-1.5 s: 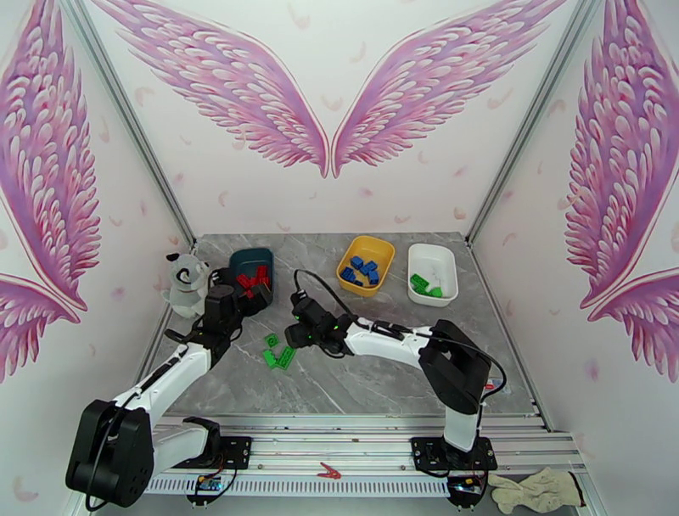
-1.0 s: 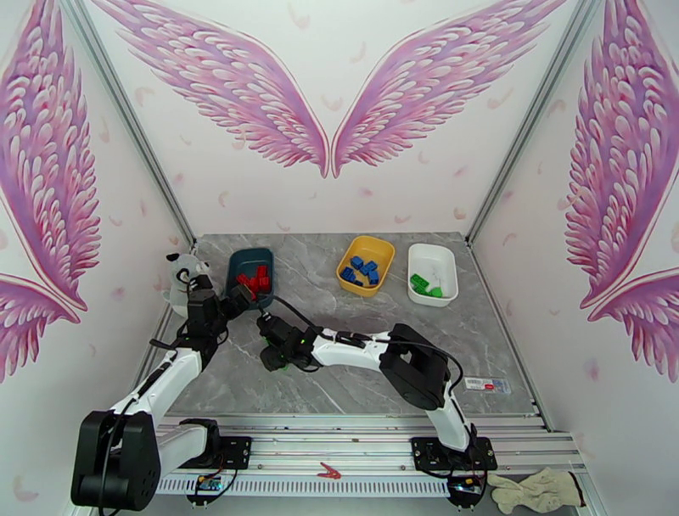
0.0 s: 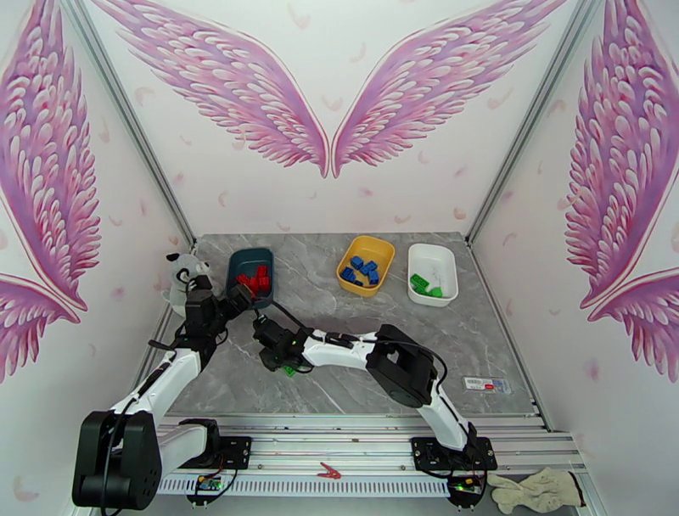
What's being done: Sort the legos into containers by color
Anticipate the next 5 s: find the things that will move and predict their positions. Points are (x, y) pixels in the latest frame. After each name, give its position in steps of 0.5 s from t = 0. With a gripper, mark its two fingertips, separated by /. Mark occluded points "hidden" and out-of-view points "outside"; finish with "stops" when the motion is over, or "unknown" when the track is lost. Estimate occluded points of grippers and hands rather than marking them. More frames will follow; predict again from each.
left gripper: (204, 280)/(243, 290) (248, 289)/(286, 301) (292, 297)/(330, 313) (312, 306)/(349, 325) (315, 310)/(352, 331) (274, 293)/(311, 312) (232, 276)/(270, 293) (210, 278)/(248, 289) (205, 280)/(243, 290) (205, 280)/(243, 290) (227, 278)/(267, 293)
right gripper: (265, 364)/(275, 354) (315, 331)/(324, 321) (365, 298)/(374, 288) (394, 279)/(413, 272) (402, 273)/(431, 267) (351, 300)/(376, 288) (299, 328)/(320, 308) (263, 351)/(279, 329) (261, 351)/(278, 330) (266, 346)/(276, 336) (284, 332)/(293, 323)

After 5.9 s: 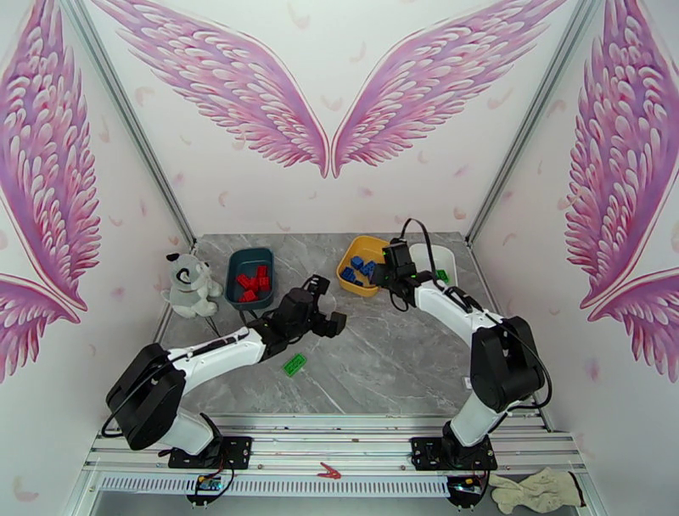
long green lego brick: (294, 364) (294, 364) (294, 364) (294, 364) (291, 363) hidden hidden hidden hidden hidden (426, 282)
left gripper: (306, 300)/(342, 320) (312, 304)/(349, 326) (272, 290)/(313, 305) (240, 278)/(279, 293) (231, 276)/(270, 291) (230, 276)/(269, 291) (230, 276)/(269, 291) (242, 282)/(282, 297) (292, 300)/(331, 318) (323, 311)/(360, 333) (314, 305)/(351, 328)
right gripper: (373, 279)/(383, 271) (416, 265)/(428, 262) (393, 267)/(423, 260) (321, 319)/(347, 303) (292, 376)/(305, 350) (290, 381)/(299, 360) (292, 374)/(299, 361) (313, 354)/(320, 344) (361, 308)/(369, 300) (401, 266)/(414, 261) (405, 264)/(432, 263)

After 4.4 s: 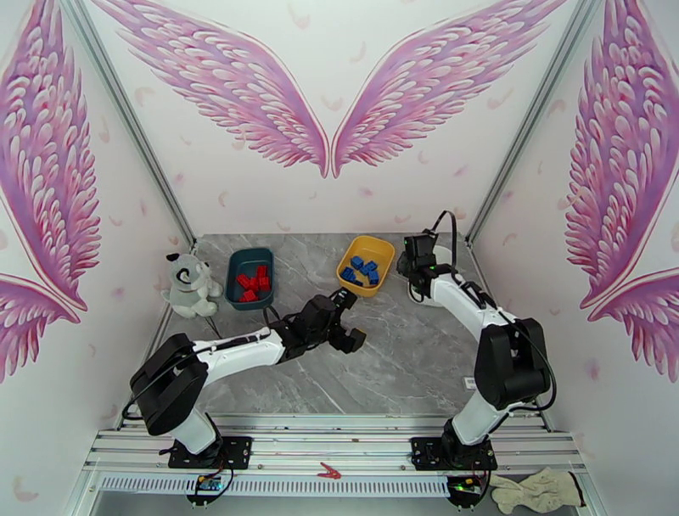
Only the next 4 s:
left gripper: (325, 312)/(362, 334) (316, 306)/(353, 329) (293, 298)/(334, 318) (248, 290)/(299, 300) (223, 287)/(278, 290) (197, 309)/(243, 302) (193, 309)/(236, 300) stops
right gripper: (400, 267)/(411, 261) (404, 265)/(429, 263) (399, 269)/(435, 269) (400, 282)/(443, 286) (414, 287)/(464, 296) (409, 296)/(454, 301) stops

